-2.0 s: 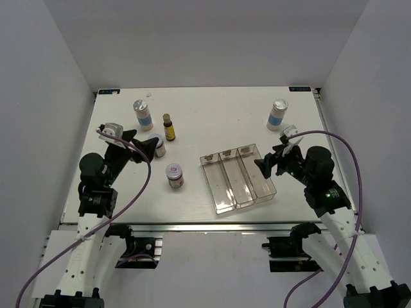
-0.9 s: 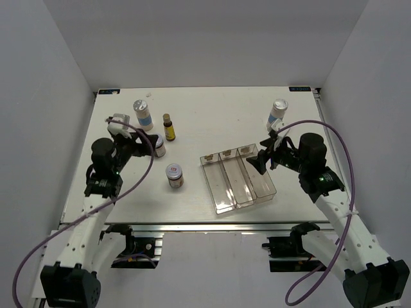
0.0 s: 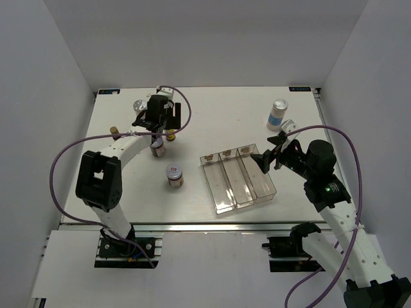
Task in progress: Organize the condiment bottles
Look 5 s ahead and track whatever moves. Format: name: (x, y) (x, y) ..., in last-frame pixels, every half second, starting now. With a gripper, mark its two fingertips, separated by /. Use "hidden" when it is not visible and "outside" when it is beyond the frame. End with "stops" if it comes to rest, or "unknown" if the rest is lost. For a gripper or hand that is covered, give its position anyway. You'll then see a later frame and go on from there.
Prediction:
small yellow-label bottle: (169, 128) (168, 128) (175, 125) (196, 134) (207, 161) (212, 166) (215, 167) stops
robot's left gripper: (159, 120)/(177, 121) (163, 118)/(170, 118) (166, 115)/(173, 116) (188, 119)/(196, 121) (209, 149)/(215, 152) (213, 154)/(219, 158) (211, 153)/(226, 164) (185, 125)/(187, 125) (108, 142)/(127, 132) (108, 144)/(126, 137) (102, 133)/(116, 127)
robot's right gripper: (251, 153)/(267, 138) (251, 153)/(267, 139) (252, 152)/(266, 139) (261, 145)/(261, 145) stops

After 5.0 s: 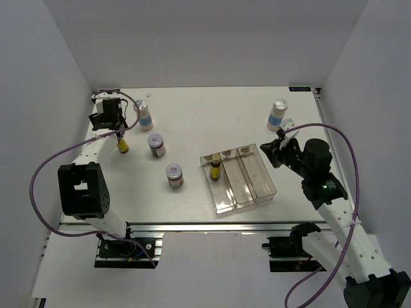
small yellow-label bottle: (119, 141) (119, 141) (117, 137) (152, 137) (181, 171) (213, 195) (220, 179) (220, 183) stops
robot's left gripper: (102, 133)/(116, 127) (109, 133)/(116, 130) (107, 129)/(114, 126) (134, 118)/(142, 117) (170, 152)/(176, 155) (215, 182)/(220, 187) (221, 165)/(227, 169) (220, 169)/(226, 173) (216, 167)/(231, 178) (186, 144)/(204, 153) (151, 156)/(174, 162)
robot's right gripper: (261, 145)/(261, 145) (261, 145)/(261, 145) (260, 145)/(261, 145) (260, 145)/(261, 145) (263, 144)/(263, 144) (266, 142)/(267, 142) (267, 142)/(268, 141) (268, 142)/(268, 141) (267, 142)/(269, 141) (256, 130)/(276, 121) (270, 122)/(290, 120)

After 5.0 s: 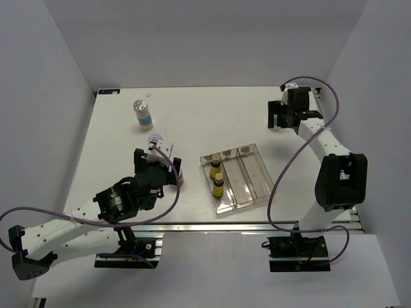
blue-label shaker with silver cap: (277, 115) (276, 113) (273, 118) (255, 118) (237, 150) (234, 160) stops
robot's left gripper: (151, 156)/(174, 162) (147, 158)/(171, 163) (144, 157)/(169, 162) (143, 157)/(168, 161) (144, 157)/(168, 162) (144, 157)/(168, 162) (147, 148)/(170, 150) (134, 126)/(155, 121) (141, 121)/(159, 116) (132, 116)/(149, 110) (134, 111)/(147, 107)
robot's right gripper: (270, 123)/(290, 121) (269, 110)/(286, 108) (268, 113)/(281, 111) (254, 113)/(264, 105) (236, 147)/(243, 137) (229, 159)/(236, 148) (232, 148)/(244, 132) (249, 134)/(252, 132) (247, 144)/(247, 144) stops

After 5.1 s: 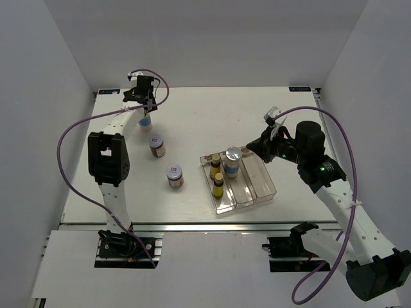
blue-label shaker with silver cap: (143, 116) (162, 98) (200, 114) (233, 155) (243, 177) (244, 183) (244, 187) stops
robot's left gripper: (134, 111)/(147, 108) (137, 76)/(153, 72) (198, 102)/(212, 108) (229, 143)/(241, 153) (241, 161)/(254, 173) (242, 168)/(253, 180) (241, 171)/(252, 183) (240, 170)/(253, 183) (240, 157)/(244, 161) (138, 138)/(159, 138) (119, 152)/(142, 148)
robot's right gripper: (247, 145)/(247, 145) (250, 141)/(250, 141) (270, 129)/(270, 129) (294, 120)/(294, 120) (294, 121)/(294, 121) (291, 122)/(291, 122) (290, 122)/(290, 122) (288, 123)/(288, 123) (276, 126)/(282, 124) (203, 174)/(207, 151) (173, 185)/(178, 165)

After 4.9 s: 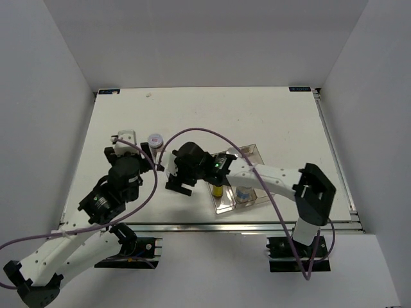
short brown jar with white lid: hidden (175, 176) (177, 169) (179, 162) (211, 116) (251, 121) (253, 150) (253, 159) stops
robot's left gripper: (126, 151)/(148, 149) (109, 154)/(131, 147) (105, 156)/(127, 148) (104, 156)/(126, 148) (105, 156)/(126, 148) (106, 156)/(128, 148) (107, 156)/(129, 148) (112, 154)/(134, 148) (126, 152)/(148, 149) (133, 153)/(156, 152) (137, 153)/(159, 153)
robot's right gripper: (176, 188)/(181, 167) (167, 181)/(175, 163) (170, 182)/(177, 169) (175, 176)/(181, 163) (204, 118)/(215, 107) (246, 125)/(257, 116) (248, 150)/(257, 141) (248, 161)/(256, 152) (249, 159)/(257, 150) stops

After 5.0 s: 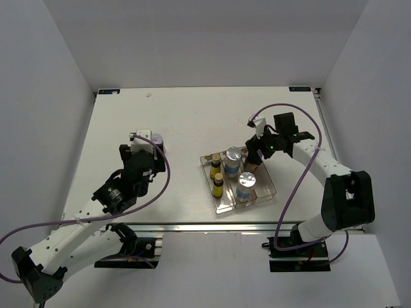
short brown jar with white lid: (157, 145) (157, 145) (157, 145) (158, 144) (161, 142) (209, 134) hidden hidden hidden (263, 178) (263, 178)
robot's left gripper: (137, 153)/(159, 153) (138, 146)/(158, 143) (148, 146)/(168, 143) (149, 145)/(164, 143) (152, 142)/(167, 140) (196, 127)/(212, 132) (250, 152)/(264, 163) (261, 160)/(274, 171) (260, 163)/(272, 175) (256, 169)/(267, 180) (256, 169)/(267, 181)
robot's right gripper: (247, 159)/(258, 148) (267, 128)/(281, 119) (266, 141)/(266, 141) (265, 143)/(265, 143) (266, 143)/(266, 143) (278, 136)/(278, 136) (311, 123)/(312, 123) (318, 122)/(320, 123) (316, 124)/(318, 124) stops

